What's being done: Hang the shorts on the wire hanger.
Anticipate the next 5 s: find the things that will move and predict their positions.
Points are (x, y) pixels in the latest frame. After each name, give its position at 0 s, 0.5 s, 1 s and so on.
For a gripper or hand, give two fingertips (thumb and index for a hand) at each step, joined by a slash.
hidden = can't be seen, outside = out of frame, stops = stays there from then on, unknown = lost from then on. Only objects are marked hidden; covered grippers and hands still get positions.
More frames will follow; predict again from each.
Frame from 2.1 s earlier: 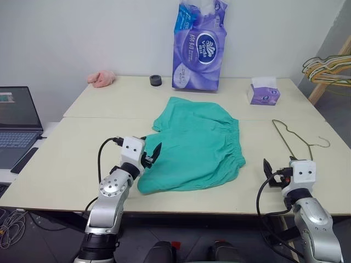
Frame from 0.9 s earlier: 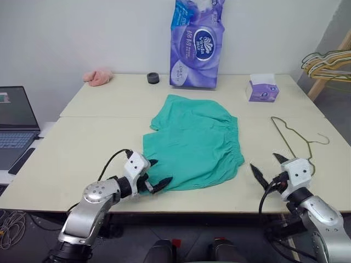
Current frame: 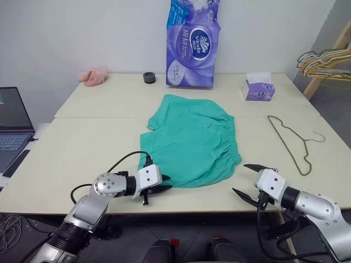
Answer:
green shorts: (188, 144) (187, 142) (185, 142) (191, 151) (197, 162) (198, 167) (199, 171) (197, 172) (195, 173) stops
green wire hanger: (295, 141) (294, 141) (291, 141) (291, 141) (291, 141) (291, 141) (291, 141) (289, 140) (286, 138) (291, 139) (277, 133)
left gripper: (171, 178)/(173, 186) (166, 175)/(167, 177) (166, 172)/(168, 174) (169, 189)/(171, 193) (174, 205)/(176, 212) (177, 202)/(180, 222) (181, 188)/(186, 217) (193, 151)/(202, 176) (198, 143)/(207, 168) (197, 143)/(206, 168) (188, 137)/(199, 158)
right gripper: (232, 188)/(243, 165) (233, 174)/(238, 153) (226, 168)/(225, 153) (238, 176)/(237, 172) (251, 189)/(251, 184) (259, 192)/(257, 177) (265, 182)/(267, 161) (281, 155)/(296, 144) (291, 156)/(300, 151) (291, 162)/(294, 159) (286, 156)/(288, 153)
human hand: outside outside outside outside (10, 154)/(21, 154) (8, 150)/(16, 148) (7, 146)/(12, 143) outside outside outside outside

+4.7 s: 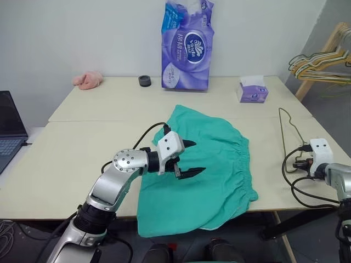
green wire hanger: (295, 139) (265, 129) (232, 135) (215, 146) (205, 147) (202, 147) (201, 150) (199, 143) (204, 138) (214, 145) (218, 148)
left gripper: (197, 144)/(206, 168) (182, 132)/(194, 152) (169, 128)/(180, 145) (166, 137)/(175, 153) (170, 151)/(178, 168) (177, 165)/(181, 175) (181, 171)/(183, 177) (185, 166)/(186, 171) (188, 161)/(190, 168) stops
right gripper: (292, 165)/(295, 162) (282, 150)/(284, 147) (262, 145)/(263, 143) (248, 148)/(248, 146) (238, 146)/(238, 144) (234, 145)/(235, 143) (236, 144)/(236, 142) (249, 139)/(254, 129) (259, 140)/(267, 123) (266, 152)/(271, 137) (263, 160)/(266, 148)

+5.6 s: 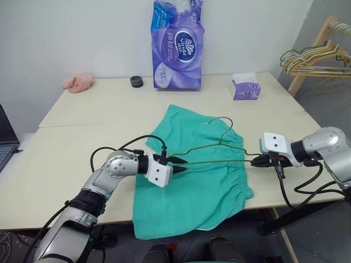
green shorts: (192, 174) (192, 174) (192, 174) (192, 174) (192, 174) (192, 174) (190, 173) (188, 172) (188, 172) (187, 172) (191, 165)
green wire hanger: (218, 150) (235, 150) (258, 150) (280, 150) (290, 173) (293, 178) (288, 185) (276, 178) (264, 167) (251, 161) (249, 135)
left gripper: (188, 162)/(187, 168) (185, 157)/(186, 163) (180, 150)/(185, 157) (176, 144)/(184, 151) (184, 150)/(191, 160) (187, 152)/(194, 163) (187, 152)/(194, 163) (186, 151)/(193, 162) (186, 151)/(194, 162) (185, 147)/(193, 158) (181, 142)/(189, 152)
right gripper: (250, 164)/(251, 161) (262, 173)/(263, 169) (276, 183)/(277, 180) (290, 193)/(292, 190) (298, 224)/(300, 222) (300, 230)/(301, 228) (295, 238)/(297, 236) (289, 232)/(291, 230) (275, 214)/(277, 212) (257, 204)/(259, 202) (248, 173)/(251, 171)

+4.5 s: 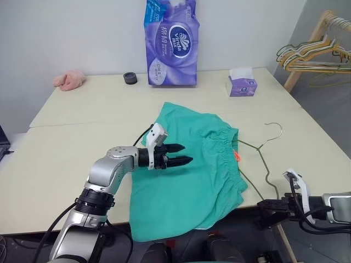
green shorts: (187, 172) (191, 165) (189, 166) (188, 168) (185, 172) (184, 175) (184, 175) (183, 175) (182, 176) (180, 175) (186, 176)
green wire hanger: (251, 161) (249, 135) (231, 130) (218, 136) (209, 141) (204, 144) (204, 146) (203, 142) (201, 139) (201, 138) (198, 135)
left gripper: (185, 147)/(193, 158) (181, 142)/(189, 152) (172, 111)/(184, 124) (168, 105)/(175, 124) (180, 117)/(179, 141) (179, 133)/(182, 150) (178, 143)/(180, 151) (177, 145)/(178, 148) (176, 143)/(178, 146) stops
right gripper: (257, 204)/(259, 202) (248, 173)/(251, 171) (245, 165)/(248, 163) (244, 164)/(246, 162) (240, 167)/(241, 164) (239, 165)/(240, 162) (243, 168)/(249, 156) (268, 170)/(276, 155) (228, 168)/(241, 162) (217, 168)/(231, 162) (229, 164)/(238, 160)

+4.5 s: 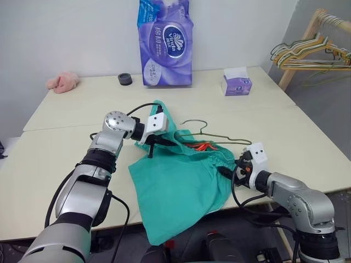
green shorts: (180, 175) (186, 176) (192, 176) (195, 177) (196, 177) (201, 176) (207, 173) (213, 172) (215, 175) stops
green wire hanger: (201, 138) (198, 135) (196, 133) (194, 139) (193, 146) (197, 147) (204, 147) (210, 148) (213, 150) (213, 153) (212, 153)
left gripper: (176, 142)/(178, 145) (174, 143)/(176, 145) (171, 143)/(174, 146) (169, 148)/(171, 151) (167, 151)/(169, 154) (170, 153)/(172, 155) (178, 153)/(179, 157) (183, 154)/(184, 158) (184, 156)/(186, 159) stops
right gripper: (217, 168)/(231, 162) (229, 164)/(238, 160) (241, 161)/(246, 158) (246, 162)/(248, 159) (246, 160)/(249, 157) (245, 151)/(248, 147) (235, 152)/(240, 142) (236, 157)/(242, 140) (243, 163)/(247, 151) (237, 161)/(240, 155) (237, 164)/(239, 160)

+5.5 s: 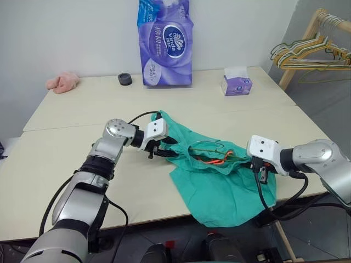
green shorts: (218, 175) (219, 174) (220, 176) (221, 176) (222, 176) (222, 175) (220, 175) (224, 166) (250, 163) (296, 149) (321, 151)
green wire hanger: (216, 154) (218, 149) (219, 153) (219, 153) (223, 154) (223, 153) (221, 153) (236, 136) (282, 126) (337, 117) hidden
left gripper: (179, 142)/(178, 155) (181, 144)/(183, 147) (182, 148)/(184, 152) (175, 142)/(175, 154) (174, 136)/(175, 141) (177, 131)/(177, 138) (174, 121)/(177, 139) (160, 106)/(170, 123) (198, 106)/(207, 126) (260, 97)/(272, 124) (313, 81)/(328, 117)
right gripper: (241, 165)/(243, 162) (244, 161)/(246, 157) (245, 165)/(247, 162) (245, 166)/(247, 163) (248, 167)/(251, 164) (248, 167)/(250, 164) (246, 168)/(248, 164) (255, 157)/(257, 154) (288, 152)/(290, 149) outside outside

